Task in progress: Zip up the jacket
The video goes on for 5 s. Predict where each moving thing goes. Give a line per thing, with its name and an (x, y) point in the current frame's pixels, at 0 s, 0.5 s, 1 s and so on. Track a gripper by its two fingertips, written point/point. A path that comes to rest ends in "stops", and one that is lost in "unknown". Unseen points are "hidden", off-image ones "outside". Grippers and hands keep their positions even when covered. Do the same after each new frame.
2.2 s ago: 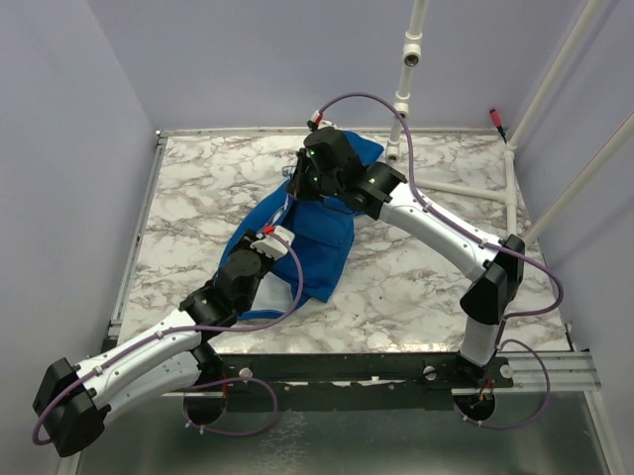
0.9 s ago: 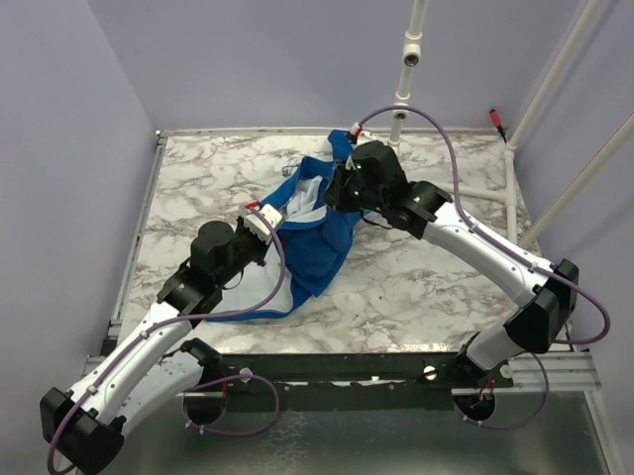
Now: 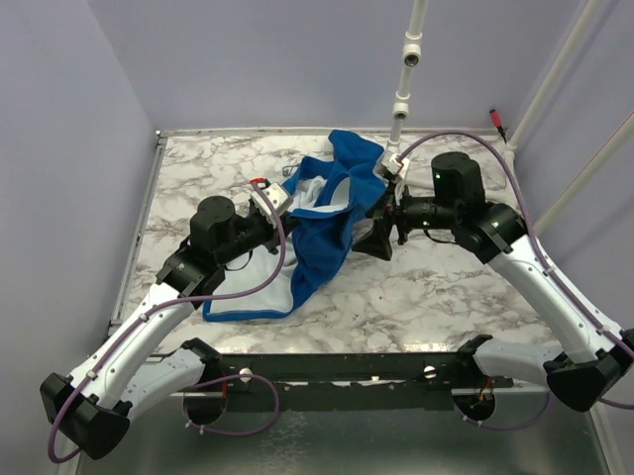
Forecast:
robot's left gripper: (301, 217)/(301, 217) (300, 218)/(300, 218) (299, 219)/(299, 219) (300, 218)/(300, 218) (304, 220)/(309, 227) (302, 208)/(314, 235) (314, 217)/(319, 234) (314, 218)/(317, 230) (316, 225)/(316, 225) (321, 221)/(321, 221) (330, 223)/(330, 223)
robot's right gripper: (352, 245)/(364, 215) (316, 231)/(313, 191) (298, 255)/(294, 215) (303, 229)/(305, 219) (312, 221)/(312, 219) (319, 230)/(320, 229) (322, 234)/(323, 233) (323, 235)/(323, 234) (323, 235)/(323, 234) (316, 247)/(317, 230) (316, 252)/(311, 222)

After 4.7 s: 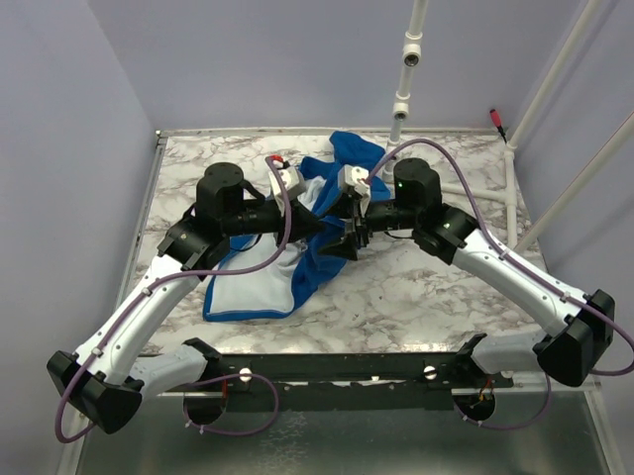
blue jacket: (297, 234) (298, 234) (297, 235) (295, 237) (295, 239) (296, 240) (300, 241) (301, 242) (307, 237) (316, 229) (324, 224)
robot's left gripper: (326, 225)/(326, 225) (329, 223)/(329, 223) (329, 223)/(329, 223) (324, 218)/(324, 218) (321, 218)/(321, 218) (294, 182)/(316, 215) (222, 218)/(249, 236) (203, 248)/(225, 265) (215, 266)/(215, 266) (237, 183)/(237, 183) (302, 215)/(312, 228)
robot's right gripper: (315, 251)/(315, 222) (317, 256)/(311, 233) (320, 254)/(316, 239) (317, 251)/(313, 235) (312, 235)/(312, 232) (324, 230)/(325, 230) (345, 240)/(346, 240) (349, 242)/(349, 241) (348, 243)/(348, 242) (344, 225)/(344, 225) (361, 209)/(361, 209)

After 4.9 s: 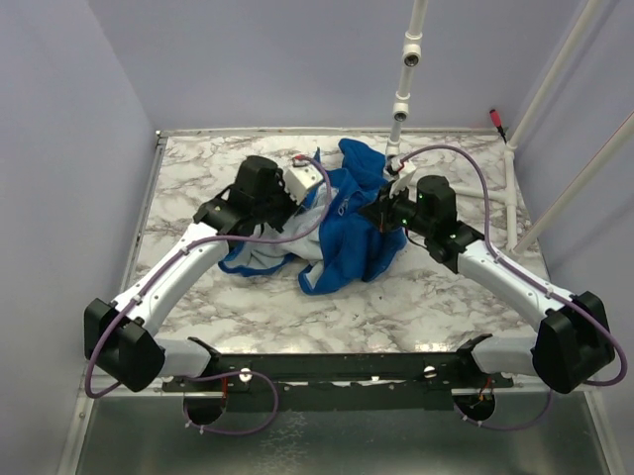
blue jacket: (323, 222) (328, 232) (331, 231) (333, 231) (333, 232) (333, 231) (333, 231) (333, 230) (333, 230) (336, 229) (308, 217)
robot's left gripper: (294, 209)/(294, 209) (306, 228)/(319, 260) (311, 259)/(309, 294) (321, 250)/(316, 284) (315, 266)/(306, 296) (305, 272)/(304, 276) (305, 265)/(305, 267) (301, 270)/(300, 274) (298, 273)/(298, 274) (318, 235)/(318, 235) (214, 166)/(214, 166)
robot's right gripper: (361, 208)/(361, 208) (363, 218)/(363, 218) (364, 220)/(365, 220) (365, 226)/(366, 226) (368, 231)/(368, 230) (371, 230)/(371, 230) (373, 231)/(374, 231) (372, 227)/(373, 227) (372, 227)/(372, 226) (373, 225)/(374, 224) (352, 193)/(353, 192)

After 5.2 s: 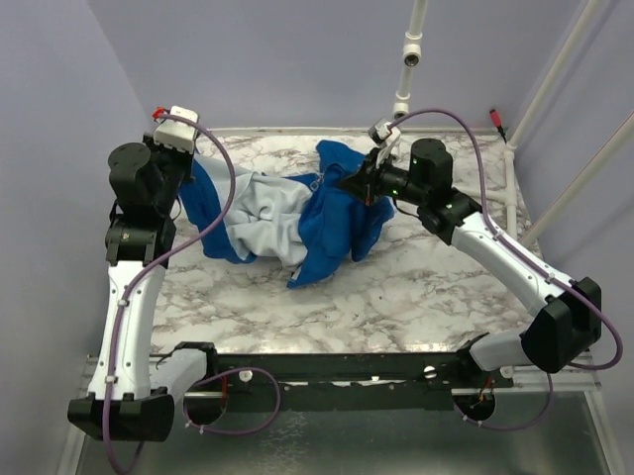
blue jacket: (289, 210) (307, 231) stops
robot's left gripper: (185, 138)/(185, 138) (298, 207)/(298, 207) (309, 216)/(309, 216) (308, 228)/(308, 228) (311, 232)/(311, 232) stops
robot's right gripper: (339, 181)/(339, 181) (348, 232)/(348, 231) (347, 240)/(348, 240) (348, 243)/(348, 243) (341, 247)/(341, 247) (339, 243)/(340, 243) (340, 242)/(340, 241) stops

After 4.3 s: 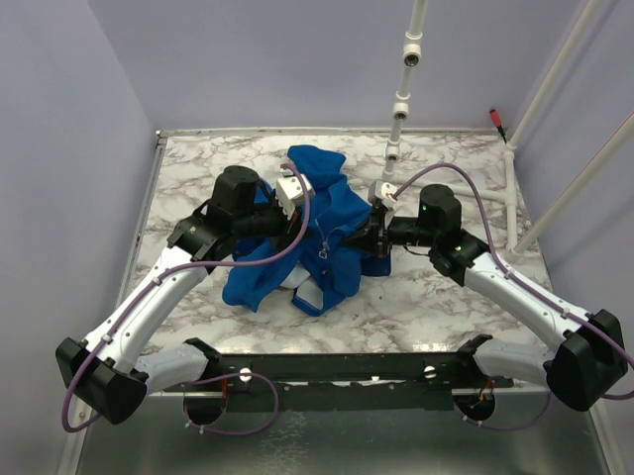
blue jacket: (304, 234) (303, 234) (303, 234) (302, 234) (302, 234) (303, 234) (304, 235) (304, 238) (296, 251) stops
robot's left gripper: (312, 233)/(312, 233) (313, 233)/(313, 233) (313, 234)/(313, 234) (314, 235)/(314, 235) (315, 236)/(315, 236) (317, 234)/(317, 234) (323, 238)/(323, 238) (323, 237)/(323, 237) (306, 238)/(319, 269) (330, 225)/(343, 257) (341, 224)/(348, 236)
robot's right gripper: (340, 240)/(340, 240) (338, 237)/(339, 237) (337, 237)/(337, 236) (334, 236)/(334, 236) (333, 233)/(333, 232) (335, 233)/(335, 232) (332, 226)/(332, 226) (343, 219)/(343, 219) (349, 236)/(349, 236) stops

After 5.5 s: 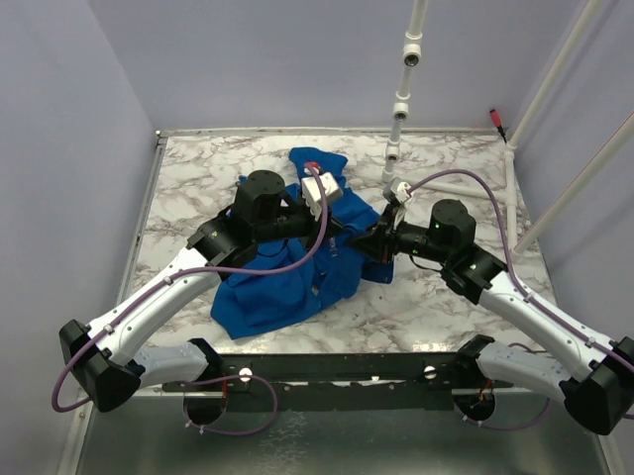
blue jacket: (296, 251) (308, 258) (318, 265) (318, 265) (318, 265) (318, 265) (312, 261) (306, 256) stops
robot's left gripper: (343, 227)/(344, 228) (342, 225)/(342, 226) (333, 224)/(334, 226) (330, 220)/(331, 222) (329, 216)/(330, 219) (328, 212)/(330, 216) (334, 213)/(339, 221) (340, 230)/(346, 237) (338, 222)/(345, 231) (337, 221)/(344, 230) (335, 224)/(344, 236)
robot's right gripper: (347, 240)/(349, 236) (347, 241)/(353, 222) (386, 229)/(415, 234) (400, 290)/(432, 304) (408, 291)/(439, 307) (408, 290)/(433, 304) (379, 233)/(393, 238) (374, 237)/(402, 245) (399, 261)/(421, 275) (406, 252)/(417, 260) (408, 246)/(410, 248)

